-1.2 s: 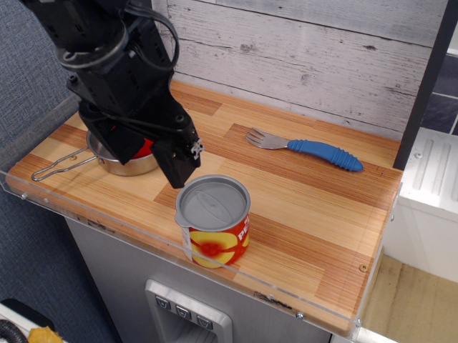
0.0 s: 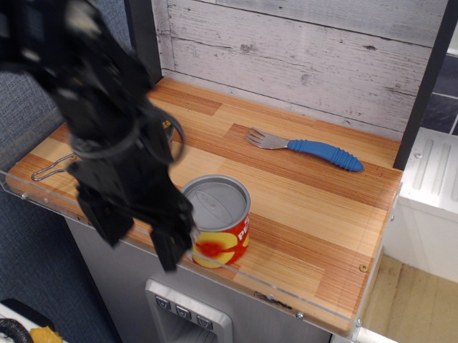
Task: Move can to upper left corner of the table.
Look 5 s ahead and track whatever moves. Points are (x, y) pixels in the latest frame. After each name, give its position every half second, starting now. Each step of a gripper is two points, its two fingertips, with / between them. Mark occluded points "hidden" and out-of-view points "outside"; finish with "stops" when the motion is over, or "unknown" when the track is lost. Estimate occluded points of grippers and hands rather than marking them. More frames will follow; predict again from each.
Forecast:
red and yellow peach can: (213, 222) (213, 222) (215, 217) (219, 207) (219, 191) (213, 168) (207, 145) (201, 123) (194, 107) (189, 98) (186, 92)
small steel pan: (125, 142) (125, 142) (125, 142) (125, 142) (124, 142) (124, 142) (124, 142) (123, 142) (117, 141) (113, 142) (110, 144)
red bell pepper: hidden hidden (134, 135) (134, 135) (134, 135) (134, 135) (133, 135) (132, 134) (126, 131) (122, 132) (119, 134)
black robot gripper: (112, 245)/(170, 271) (148, 260)/(210, 277) (173, 263)/(237, 273) (183, 250)/(246, 252) (187, 231)/(248, 229) (183, 206)/(241, 203) (180, 180)/(233, 177) (176, 155)/(225, 152) (172, 136)/(219, 132) (166, 125)/(215, 122) (161, 117)/(213, 118)

